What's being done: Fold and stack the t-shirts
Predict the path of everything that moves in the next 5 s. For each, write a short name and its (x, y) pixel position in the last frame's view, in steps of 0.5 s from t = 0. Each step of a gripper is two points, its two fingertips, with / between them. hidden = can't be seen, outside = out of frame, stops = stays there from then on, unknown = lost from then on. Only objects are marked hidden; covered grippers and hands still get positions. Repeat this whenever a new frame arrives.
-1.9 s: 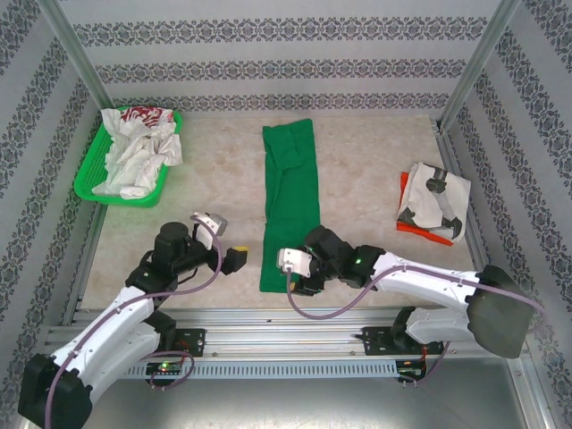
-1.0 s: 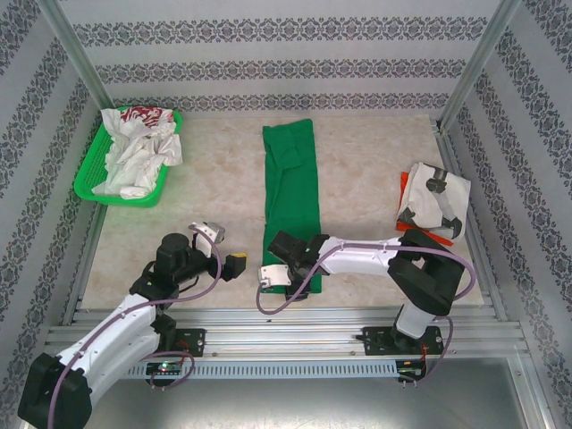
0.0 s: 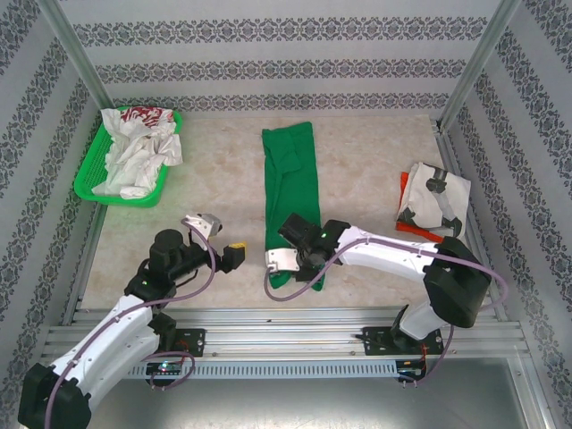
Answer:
green t-shirt: (292, 206) (292, 190) (292, 184) (291, 181) (291, 181) (291, 181) (291, 181) (291, 181) (291, 181) (292, 179) (296, 192)
robot's left gripper: (222, 226)/(245, 243) (221, 215)/(243, 241) (227, 223)/(243, 252) (232, 220)/(247, 249) (233, 216)/(249, 245) (236, 215)/(252, 244) (241, 208)/(264, 222) (227, 210)/(248, 234) (222, 213)/(243, 238) (222, 214)/(243, 238) (225, 216)/(245, 242)
robot's right gripper: (295, 270)/(295, 270) (291, 226)/(291, 226) (289, 193)/(289, 193) (286, 190)/(286, 190) (289, 189)/(289, 189) (287, 193)/(288, 182) (290, 188)/(298, 171) (283, 236)/(284, 218) (289, 238)/(288, 223) (292, 228)/(292, 226) (297, 236)/(297, 235)

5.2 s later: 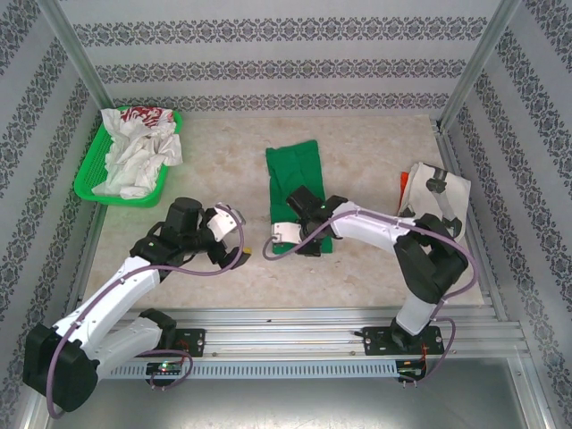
green t-shirt: (299, 198) (300, 211) (302, 213) (304, 213) (304, 218) (300, 219) (297, 214) (296, 210) stops
robot's left gripper: (232, 222)/(249, 249) (235, 211)/(262, 217) (268, 193)/(278, 187) (276, 189)/(276, 189) (273, 208)/(273, 208) (271, 211)/(271, 211) (271, 211)/(271, 211) (271, 212)/(271, 212) (271, 212)/(271, 212) (271, 212)/(271, 212) (265, 213)/(270, 208)
robot's right gripper: (298, 248)/(298, 247) (302, 258)/(302, 257) (303, 259)/(303, 258) (305, 256)/(305, 255) (308, 260)/(308, 259) (299, 221)/(299, 220) (291, 193)/(291, 193) (286, 185)/(286, 185) (287, 185)/(287, 184) (285, 187)/(285, 186) (286, 189)/(287, 172)

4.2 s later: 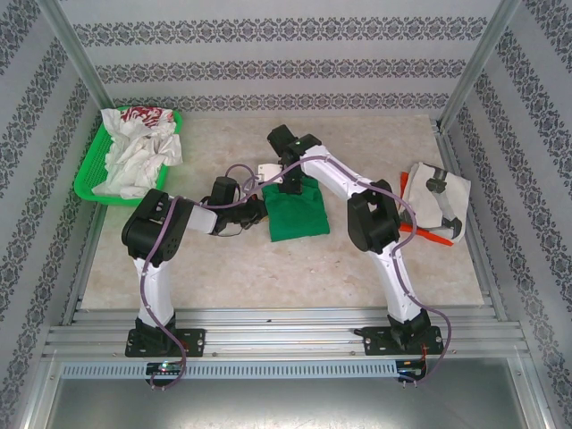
green t-shirt: (296, 208) (296, 208) (296, 208) (296, 207) (296, 207) (297, 207) (297, 207) (298, 207) (300, 205) (320, 198) (363, 191)
robot's left gripper: (271, 212)/(271, 212) (270, 212)/(271, 210) (259, 215)/(264, 210) (245, 216)/(253, 207) (261, 203)/(268, 197) (261, 203)/(268, 198) (265, 203)/(271, 198) (271, 203)/(275, 200) (272, 203)/(275, 199) (263, 205)/(278, 196) (270, 199)/(290, 200)
robot's right gripper: (287, 187)/(287, 187) (286, 189)/(286, 183) (283, 180)/(288, 161) (303, 165)/(321, 160) (310, 178)/(318, 177) (319, 174)/(337, 176) (309, 196)/(325, 203) (301, 193)/(314, 200) (298, 198)/(298, 199) (321, 186)/(322, 187) (366, 185)/(368, 186)

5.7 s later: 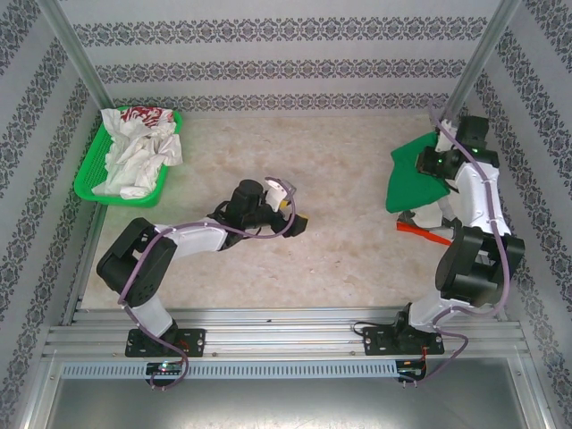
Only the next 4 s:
green t-shirt: (417, 173) (428, 185) (433, 193) (439, 195) stops
robot's left gripper: (291, 202)/(307, 218) (306, 204)/(320, 226) (308, 205)/(322, 227) (309, 203)/(323, 226) (309, 203)/(324, 225) (291, 200)/(309, 221) (196, 188)/(230, 196) (158, 214)/(190, 212) (166, 203)/(196, 202)
robot's right gripper: (421, 163)/(423, 163) (435, 173)/(437, 174) (442, 188)/(449, 190) (440, 178)/(467, 185) (421, 191)/(452, 197) (416, 178)/(448, 184) (372, 203)/(402, 204) (367, 201)/(398, 201) (372, 193)/(403, 194)

